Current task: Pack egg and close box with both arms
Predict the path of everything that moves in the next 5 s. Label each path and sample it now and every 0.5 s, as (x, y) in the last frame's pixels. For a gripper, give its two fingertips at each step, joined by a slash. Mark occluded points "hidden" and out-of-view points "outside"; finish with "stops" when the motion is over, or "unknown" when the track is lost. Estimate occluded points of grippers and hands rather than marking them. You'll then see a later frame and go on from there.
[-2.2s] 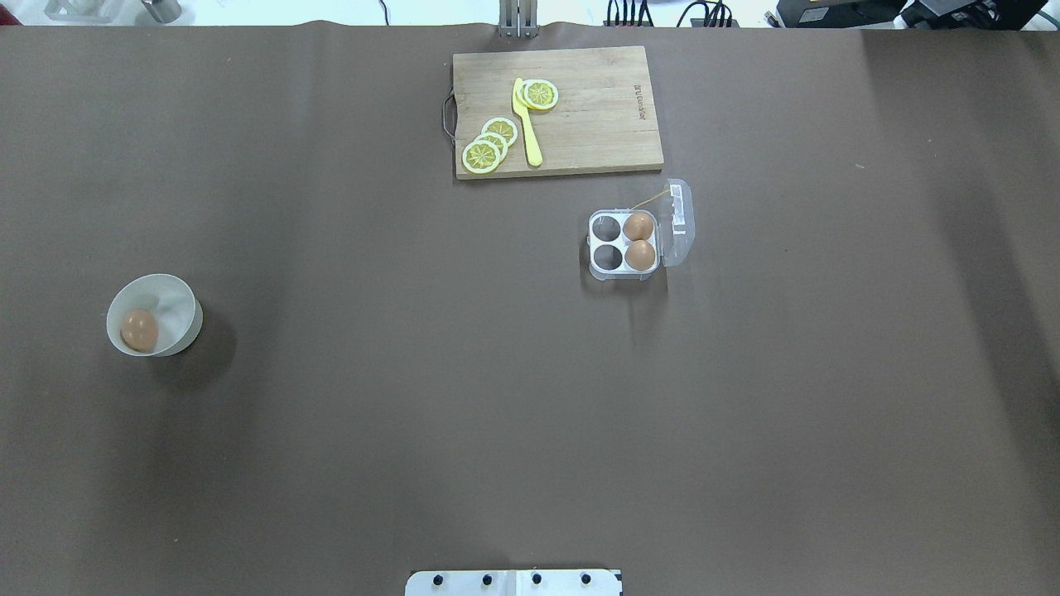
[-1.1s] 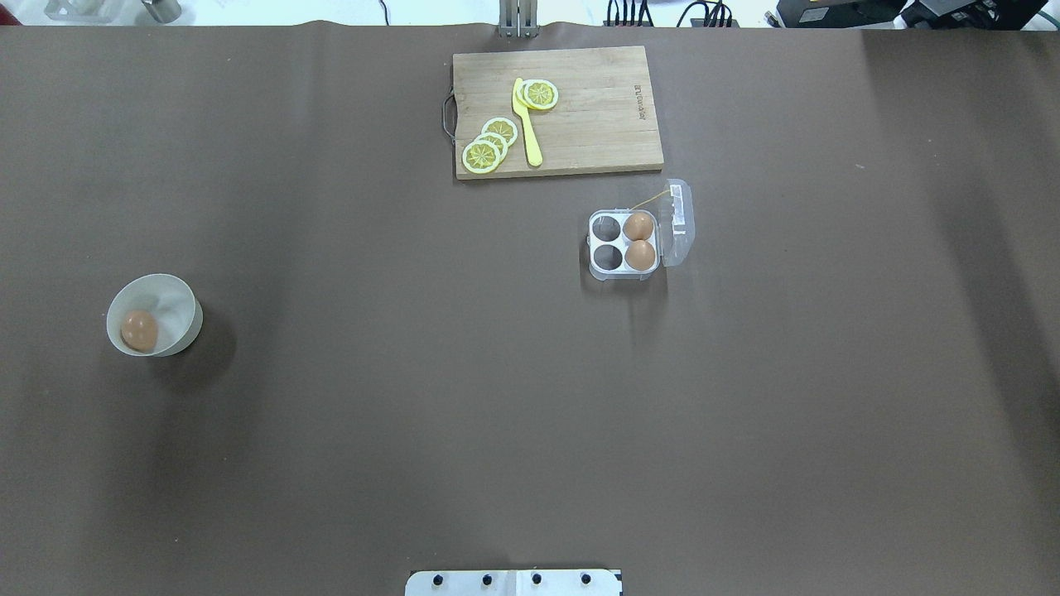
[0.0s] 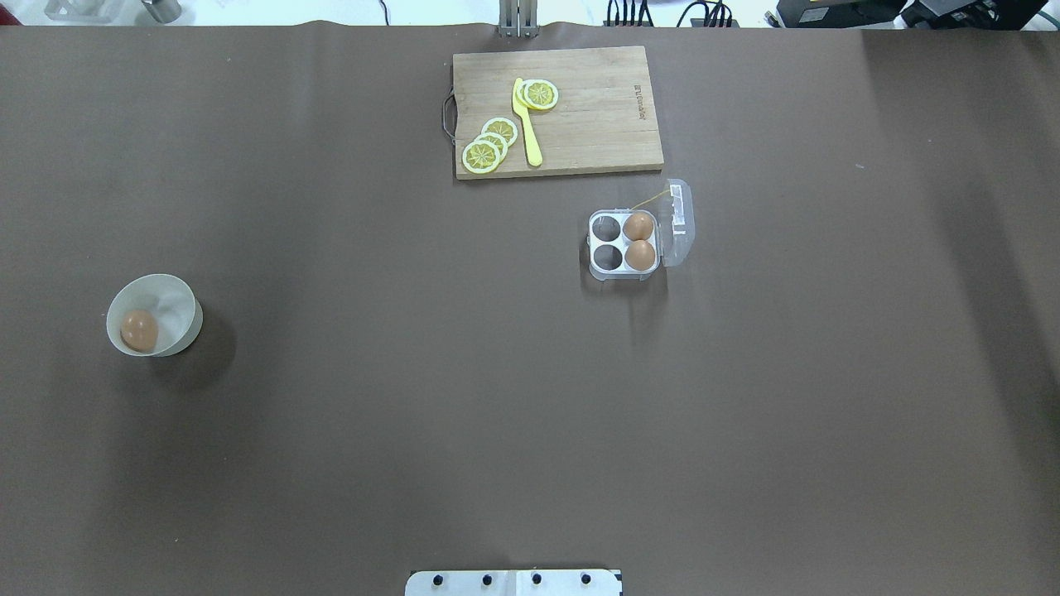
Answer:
robot's left gripper: outside outside (13, 147)/(82, 156) (71, 188)/(136, 194) (89, 239)/(151, 238) (115, 269)/(172, 267) (120, 287)/(171, 286) (123, 304)/(173, 304) (120, 311)/(170, 311) (118, 315)/(168, 315) (119, 320)/(169, 320)

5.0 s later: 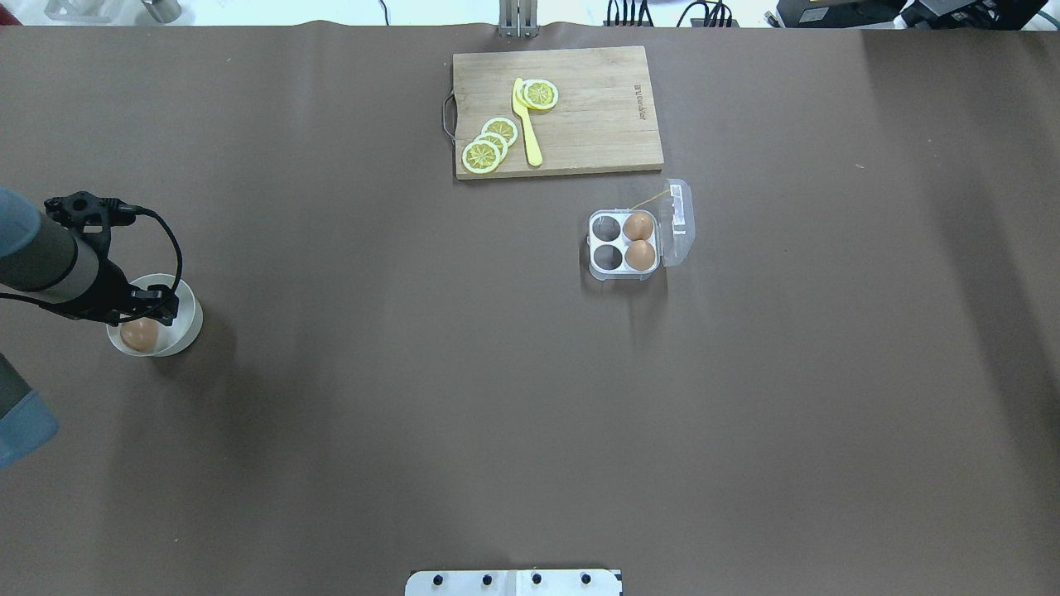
brown egg: (139, 331) (140, 333) (141, 335) (144, 336) (146, 336) (148, 336) (150, 336) (150, 334) (143, 308) (143, 255) (298, 228)
robot's left gripper: (119, 320)/(169, 320) (120, 323)/(170, 323) (123, 328)/(172, 328) (126, 331)/(175, 331) (129, 332)/(176, 332) (131, 333)/(177, 333) (135, 334)/(176, 335) (139, 334)/(172, 334) (123, 319)/(158, 319) (129, 252)/(164, 250) (284, 191)/(317, 187)

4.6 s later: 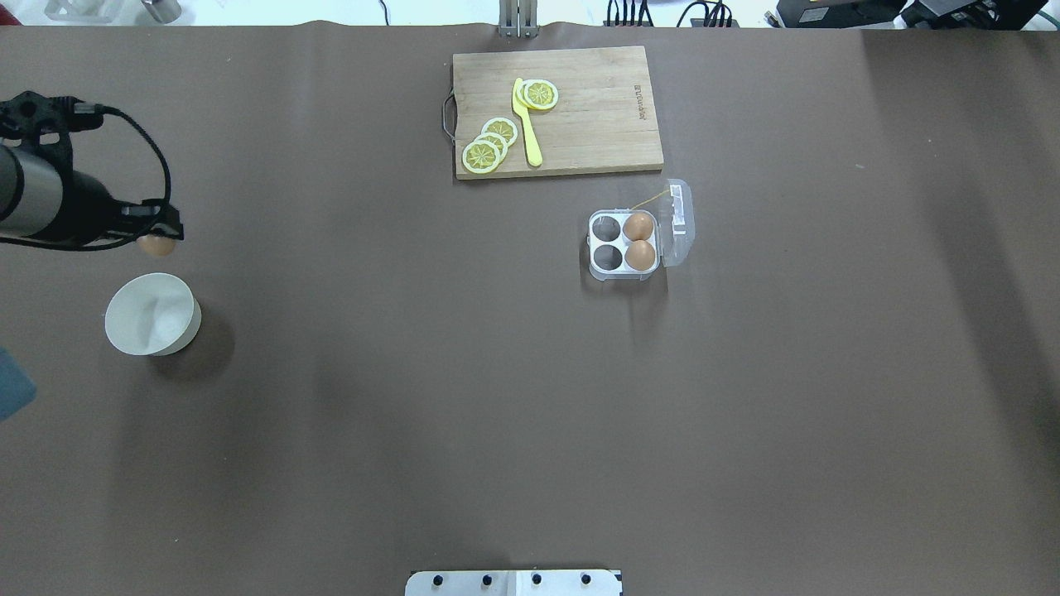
brown egg: (157, 242) (324, 226) (485, 211) (545, 222) (598, 232) (599, 231) (606, 227) hidden hidden (608, 257) (608, 257)
robot's left gripper: (144, 237)/(180, 234) (316, 193)/(349, 189) (479, 218)/(510, 212) (574, 231)/(605, 225) (587, 234)/(618, 228) (586, 231)/(617, 225) (592, 224)/(623, 218) (575, 227)/(633, 221) (577, 208)/(639, 201) (489, 189)/(551, 185) (384, 152)/(446, 141)

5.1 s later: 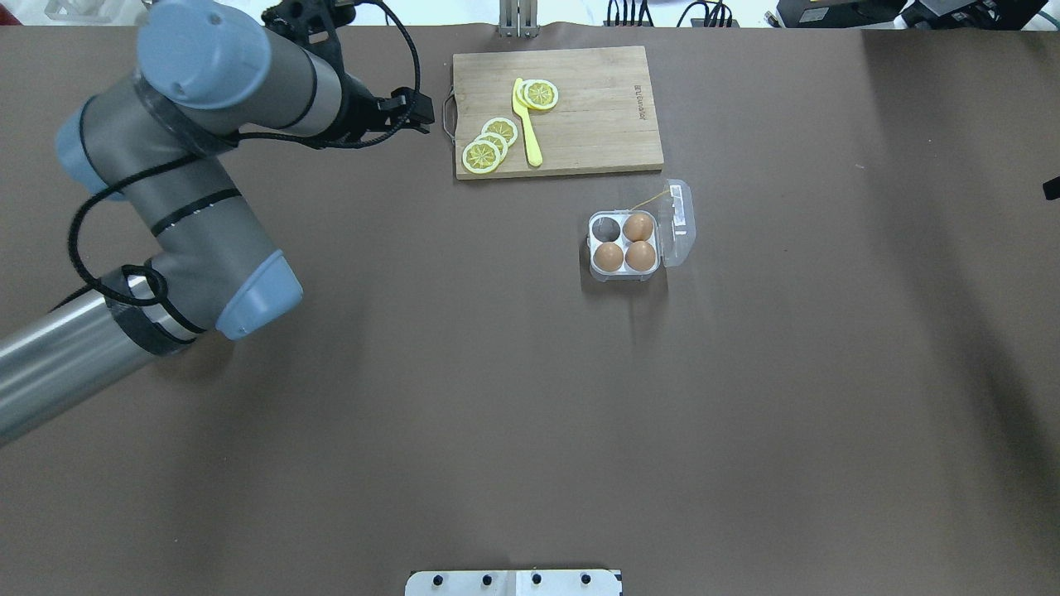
robot's left gripper: (361, 140)/(424, 127) (307, 114)/(369, 100) (288, 107)/(351, 92) (286, 108)/(348, 93) (281, 109)/(343, 94) (270, 103)/(333, 87) (232, 111)/(294, 99) (99, 110)/(165, 109) outside/(14, 145) outside outside
robot's right gripper: (1050, 191)/outside (934, 216)/(934, 216) (814, 217)/(814, 217) (732, 221)/(732, 221) (676, 220)/(676, 220) (580, 214)/(580, 214) (517, 192)/(519, 193) (526, 145)/(585, 166) (751, 150)/(824, 154) (1006, 188)/outside outside

